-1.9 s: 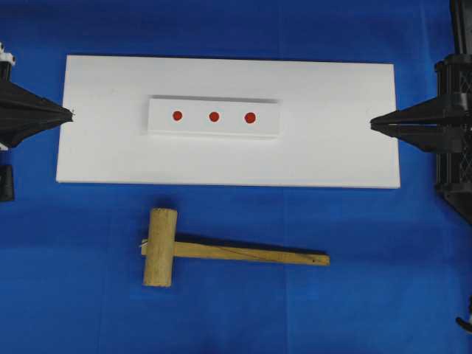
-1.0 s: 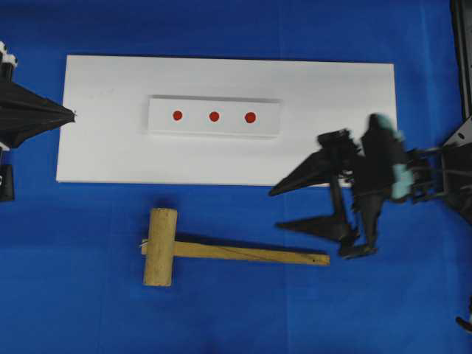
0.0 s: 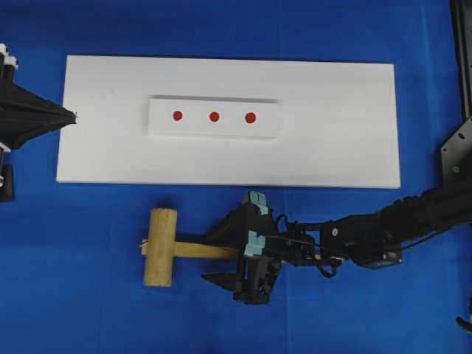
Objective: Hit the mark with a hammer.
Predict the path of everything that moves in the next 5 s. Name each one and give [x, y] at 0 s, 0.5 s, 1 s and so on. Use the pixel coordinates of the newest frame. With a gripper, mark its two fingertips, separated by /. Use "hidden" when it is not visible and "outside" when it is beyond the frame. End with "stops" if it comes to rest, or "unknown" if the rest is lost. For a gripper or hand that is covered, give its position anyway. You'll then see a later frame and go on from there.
wooden mallet: [235, 251] [242, 243] [249, 236] [254, 216] [250, 184] [245, 149] [240, 120] stops
robot's left gripper: [72, 112]/[71, 117] [71, 112]/[71, 116] [71, 112]/[71, 117] [72, 113]/[71, 117] [72, 112]/[71, 119] [73, 113]/[72, 121] [73, 113]/[72, 120] [81, 94]/[73, 144] [102, 87]/[96, 137] [139, 78]/[140, 123] [170, 86]/[174, 112]
robot's right gripper: [202, 282]/[211, 239] [207, 259]/[209, 250] [213, 248]/[214, 240] [220, 231]/[220, 222] [216, 155]/[217, 147] [208, 139]/[209, 130] [204, 124]/[204, 115] [205, 121]/[205, 112] [205, 121]/[205, 112] [205, 121]/[205, 112] [206, 117]/[207, 107]

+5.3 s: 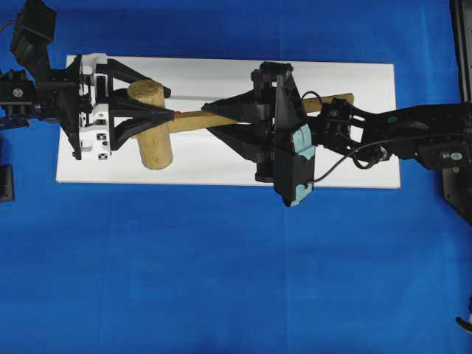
wooden mallet: [239, 117] [238, 118] [238, 122] [237, 124] [236, 127] [235, 131] [253, 120] [272, 109] [283, 107] [260, 108] [251, 117]
robot's left gripper: [172, 92]/[175, 113] [172, 94]/[175, 115] [172, 97]/[174, 129] [172, 102]/[173, 134] [171, 103]/[172, 135] [171, 105]/[171, 137] [170, 92]/[171, 148] [149, 91]/[149, 145] [113, 90]/[112, 144] stops
robot's right gripper: [208, 121]/[208, 112] [209, 127]/[211, 89] [220, 138]/[229, 80] [220, 150]/[229, 98] [222, 132]/[223, 127] [222, 134]/[223, 129] [222, 132]/[223, 128] [253, 120]/[254, 116] [273, 112]/[274, 108] [249, 113]/[251, 109] [240, 128]/[242, 124]

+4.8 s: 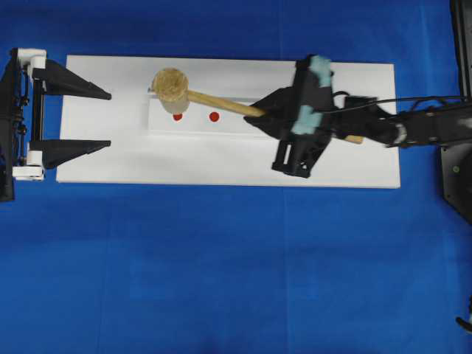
wooden mallet: [256, 111] [243, 126] [267, 102] [293, 104] [292, 130] [304, 106] [326, 109] [327, 123] [329, 121] [330, 116] [296, 125]
robot's right gripper: [247, 116]/[249, 112] [237, 133]/[239, 129] [258, 109]/[259, 105] [282, 111]/[283, 107] [288, 137]/[289, 134] [292, 112]/[294, 109] [323, 116]/[325, 112] [322, 138]/[324, 135] [320, 133]/[322, 130] [323, 121]/[324, 117] [287, 135]/[288, 131]

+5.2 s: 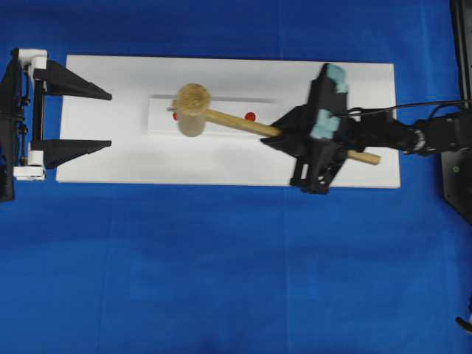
wooden mallet: [275, 131] [243, 136] [243, 136] [243, 137] [244, 140] [243, 145] [235, 148] [227, 142] [225, 150] [225, 155] [226, 155]
robot's left gripper: [112, 93]/[112, 146] [113, 93]/[112, 146] [131, 86]/[132, 139] [183, 89]/[185, 142] [184, 108]/[185, 138] [183, 113]/[184, 142] [174, 119]/[181, 136] [169, 123]/[180, 127] [170, 131]/[180, 136] [171, 137]/[181, 142] [175, 138]/[186, 144]
robot's right gripper: [265, 140]/[266, 136] [232, 145]/[233, 141] [232, 146]/[233, 142] [232, 146]/[233, 142] [232, 150]/[233, 147] [229, 163]/[235, 136] [224, 168]/[235, 117] [223, 166]/[232, 113] [221, 151]/[223, 134] [222, 156]/[223, 147] [222, 158]/[223, 150]

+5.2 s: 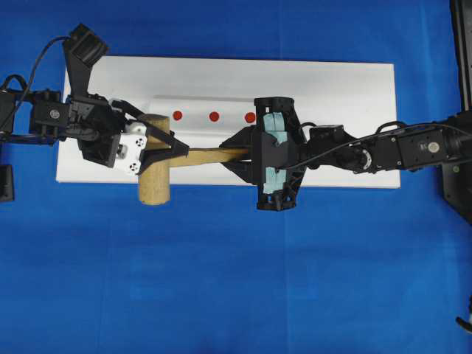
wooden mallet: [226, 155] [252, 155] [278, 155] [284, 171] [276, 221] [250, 240] [231, 247] stops
robot's left gripper: [178, 136]/[194, 151] [165, 124]/[178, 153] [125, 119]/[130, 158] [120, 115]/[120, 162] [121, 110]/[120, 160] [120, 110]/[120, 160] [120, 109]/[120, 159] [121, 108]/[121, 158] [120, 102]/[121, 152] stops
robot's right gripper: [222, 157]/[223, 149] [231, 160]/[232, 152] [264, 162]/[265, 153] [267, 167]/[268, 159] [256, 235]/[257, 227] [225, 248]/[227, 239] [213, 255]/[215, 247] [216, 258]/[218, 250] [224, 255]/[226, 247] [223, 263]/[227, 239] [222, 264]/[232, 220]

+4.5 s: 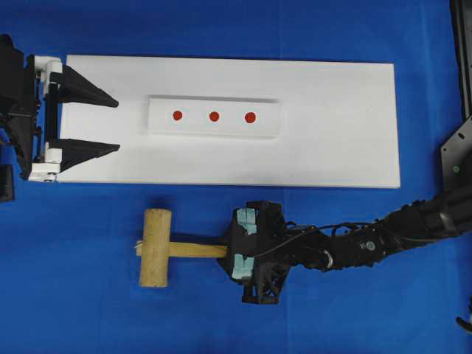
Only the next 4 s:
robot's left gripper: [120, 102]/[121, 151] [119, 103]/[120, 152] [118, 103]/[120, 152] [112, 102]/[112, 151] [84, 102]/[83, 152] [74, 108]/[73, 156] stops
robot's right gripper: [222, 263]/[227, 239] [222, 264]/[232, 220] [255, 233]/[262, 183] [339, 177]/[345, 124] [370, 167]/[376, 120] [373, 165]/[379, 126] stops

